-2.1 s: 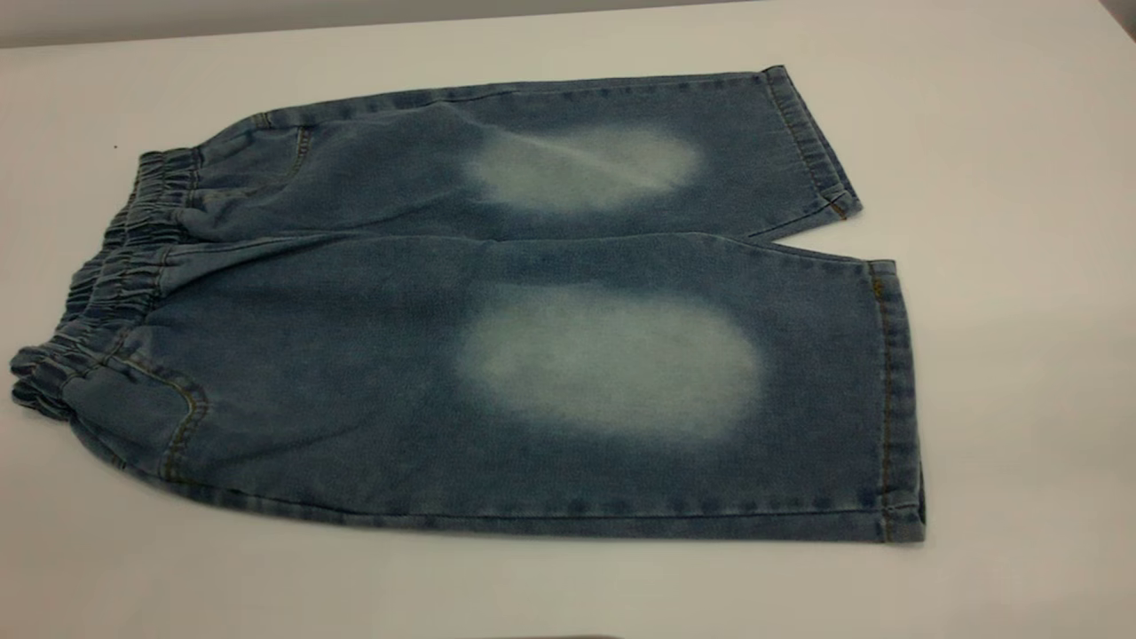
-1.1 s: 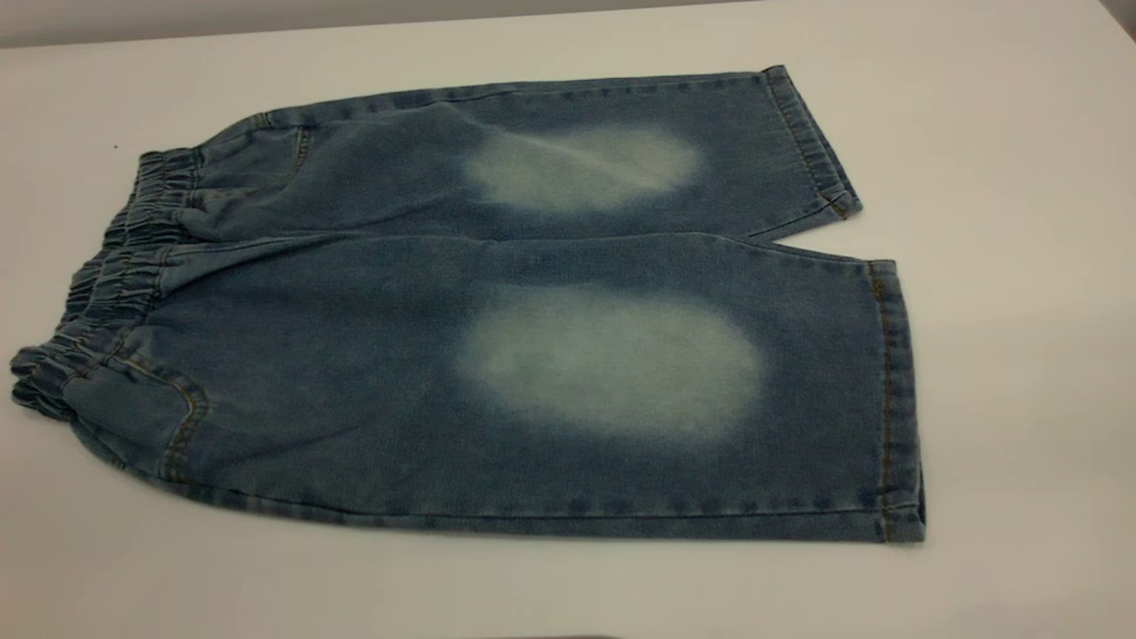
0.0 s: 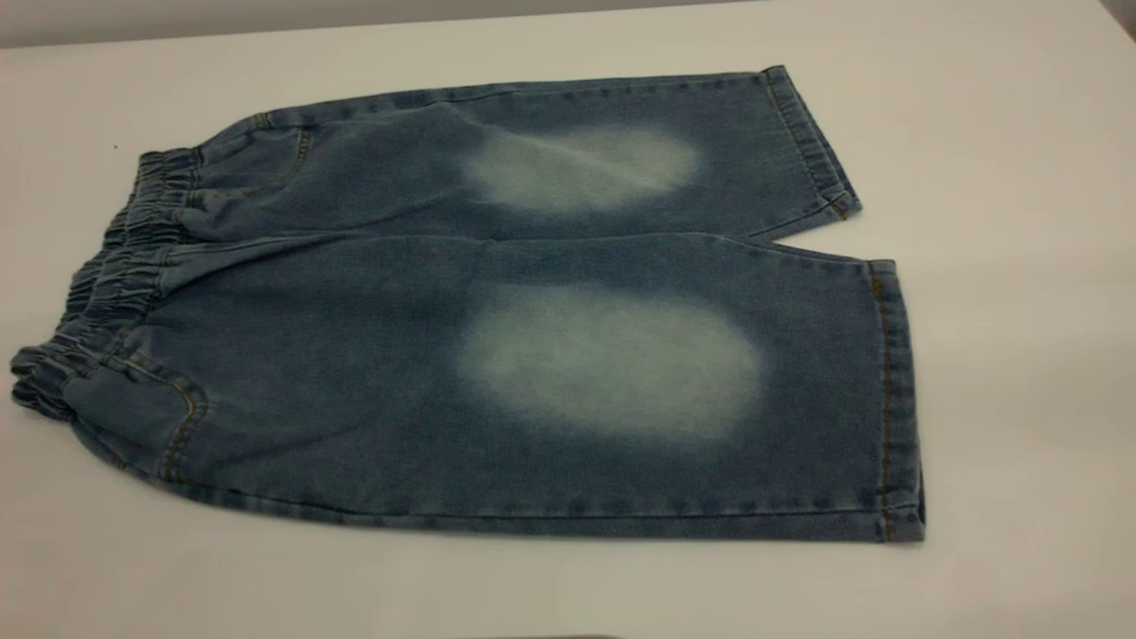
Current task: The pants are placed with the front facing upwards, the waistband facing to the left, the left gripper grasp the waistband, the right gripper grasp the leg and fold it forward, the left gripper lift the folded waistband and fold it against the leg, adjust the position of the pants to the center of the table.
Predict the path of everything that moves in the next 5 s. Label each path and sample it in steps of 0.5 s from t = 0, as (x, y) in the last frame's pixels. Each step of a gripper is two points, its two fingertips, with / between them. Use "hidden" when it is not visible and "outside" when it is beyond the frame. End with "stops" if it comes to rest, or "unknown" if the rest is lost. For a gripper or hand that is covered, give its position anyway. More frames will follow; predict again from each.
blue denim pants: (501, 316) (501, 316) (501, 316) (501, 316) (500, 316) (495, 323) (504, 318) (508, 314) (511, 310) (494, 297) (489, 245)
robot's left gripper: outside outside outside (11, 382)/(94, 352) (40, 441)/(120, 410) (83, 431)/(94, 427) (85, 328)/(94, 325) (133, 295)/(141, 291) (138, 288)/(146, 284) (141, 286)/(149, 282) (176, 244)/(183, 239)
robot's right gripper: outside outside (1085, 153)/outside (1075, 129)/outside (1076, 126)/outside (1048, 271)/(1129, 306) (920, 425)/(991, 472) (854, 501)/(916, 555) (807, 457)/(859, 512) (783, 436)/(787, 442) (737, 197)/(738, 203)

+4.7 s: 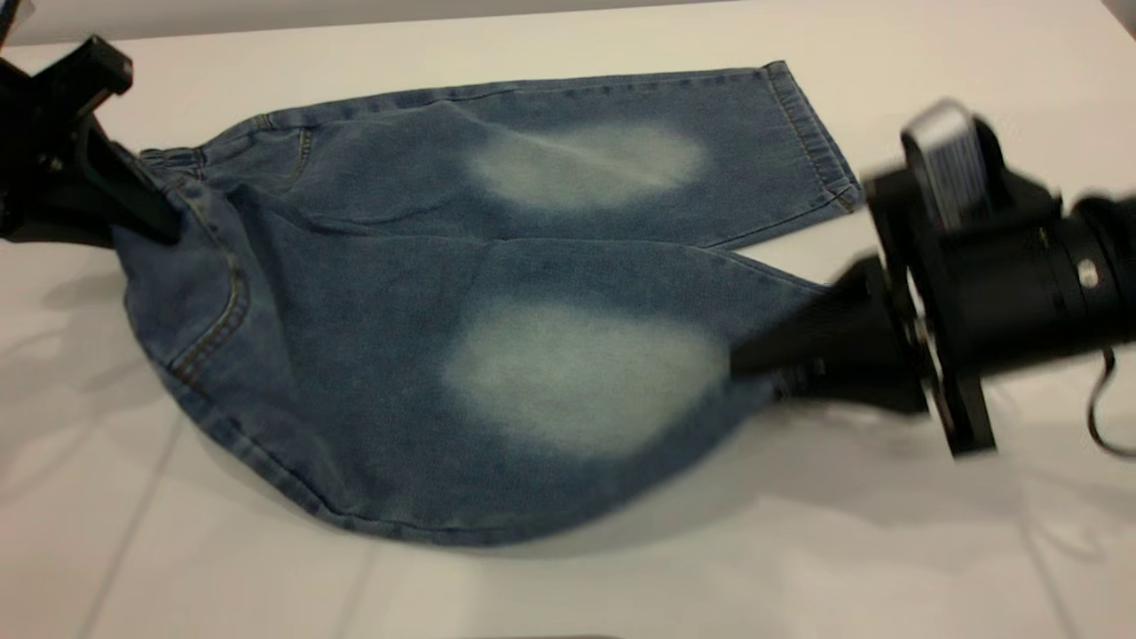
blue denim pants: (483, 289) (493, 211) (476, 157) (460, 129) (464, 143) stops
robot's left gripper: (160, 269)/(167, 264) (194, 183)/(200, 176) (169, 80)/(172, 70) (111, 103)/(115, 93) (177, 106)/(180, 97) (222, 147)/(236, 118) (215, 64)/(261, 13) (128, 143)/(195, 110) (22, 215)/(89, 169) (99, 213)/(149, 161) (124, 244)/(167, 191)
robot's right gripper: (744, 344)/(746, 350) (724, 94)/(725, 101) outside (790, 41)/(791, 46) (778, 47)/(779, 52) (760, 22)/(769, 51) outside/(719, 25) (681, 8)/(703, 78) (663, 27)/(688, 95) stops

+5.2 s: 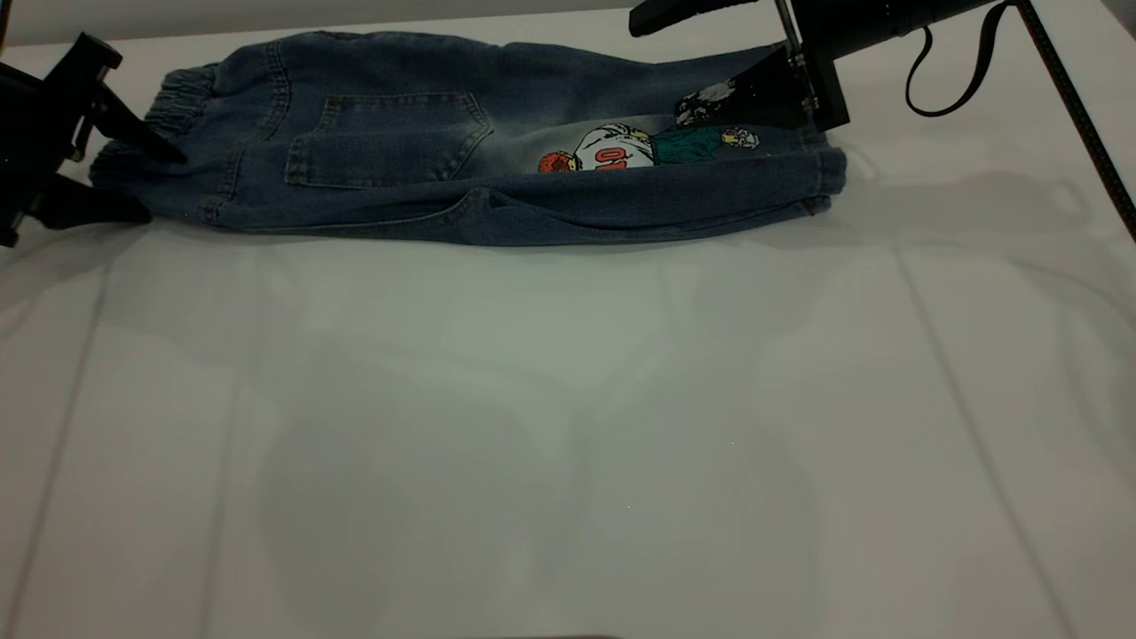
blue denim pants: (467, 144) (467, 142) (482, 138) (498, 136) (520, 158) (553, 176) (580, 184) (607, 193) (608, 200) (613, 227) (617, 255)
robot's left gripper: (139, 238)/(170, 196) (158, 212)/(164, 205) outside outside outside (602, 44)/(612, 42) (659, 83)/(719, 85) outside outside outside outside
robot's right gripper: (663, 28)/(688, 95) outside/(655, 52) (493, 100)/(540, 135) (436, 160)/(484, 190) outside outside outside outside (630, 5)/outside (668, 210)/(723, 188) (656, 286)/(715, 276)

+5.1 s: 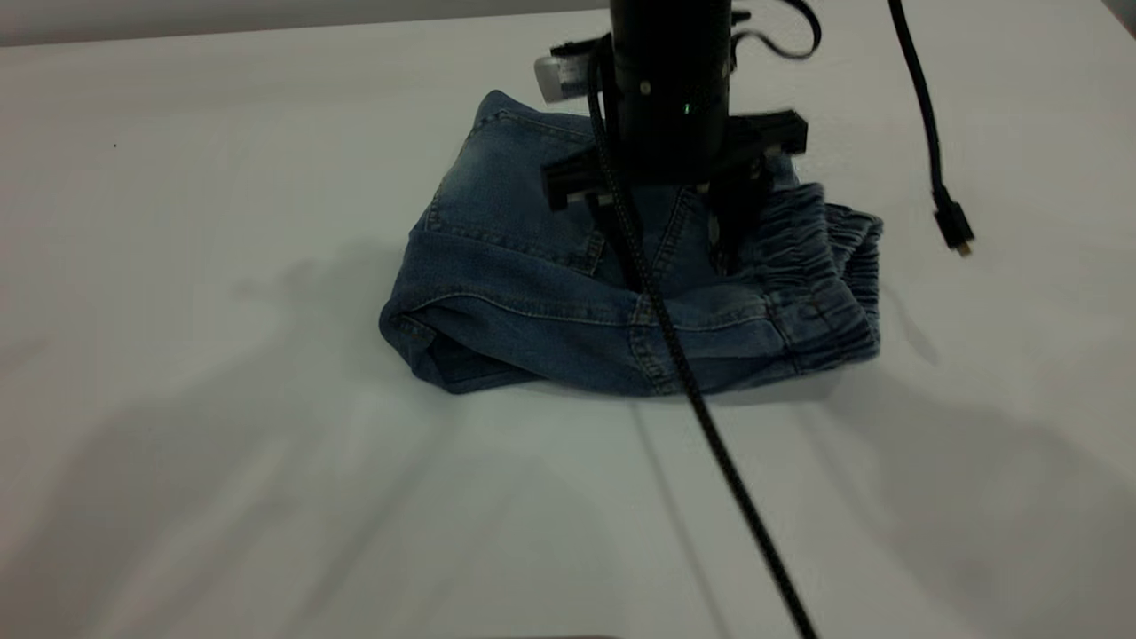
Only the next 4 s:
robot's right gripper: (660, 276)/(719, 265) outside outside stops

